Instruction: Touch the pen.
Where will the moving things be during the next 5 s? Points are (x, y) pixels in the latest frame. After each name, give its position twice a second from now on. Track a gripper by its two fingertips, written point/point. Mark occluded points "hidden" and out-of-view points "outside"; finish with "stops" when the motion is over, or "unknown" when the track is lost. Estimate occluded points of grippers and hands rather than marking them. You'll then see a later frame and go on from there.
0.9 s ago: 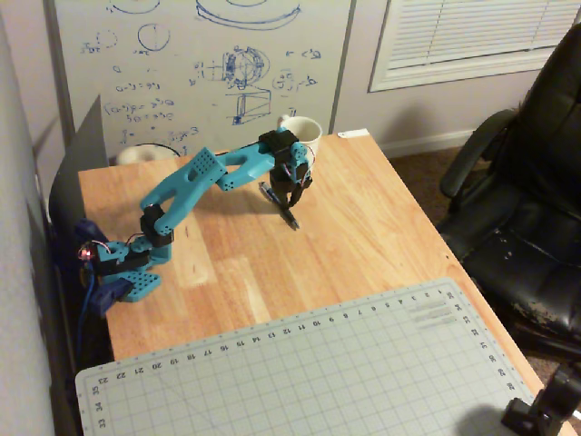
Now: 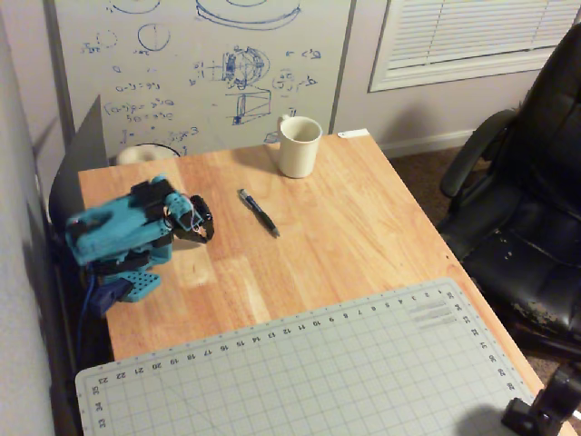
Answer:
black gripper: (204, 243)/(206, 242) (205, 242)/(207, 241) (206, 242)/(207, 241) (206, 242)/(208, 241) (206, 242)/(208, 241) (209, 236)/(211, 235) (223, 221)/(225, 219) (242, 202)/(245, 200) (262, 192)/(266, 190) (273, 211)/(277, 209) (274, 218)/(278, 216)

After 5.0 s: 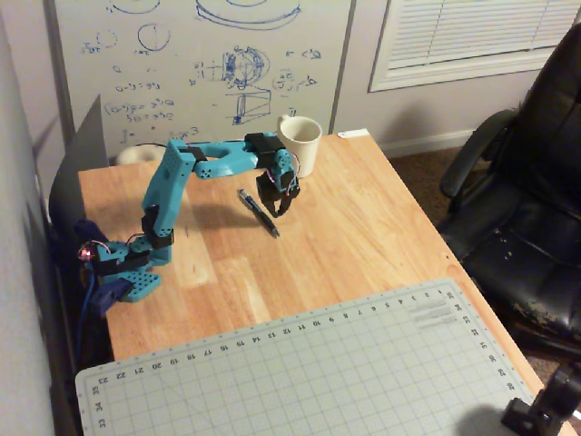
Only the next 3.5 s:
black gripper: (274, 218)/(278, 216) (271, 224)/(274, 224) (270, 225)/(274, 226) (270, 225)/(273, 227) (268, 224)/(272, 224) (267, 222)/(271, 222) stops

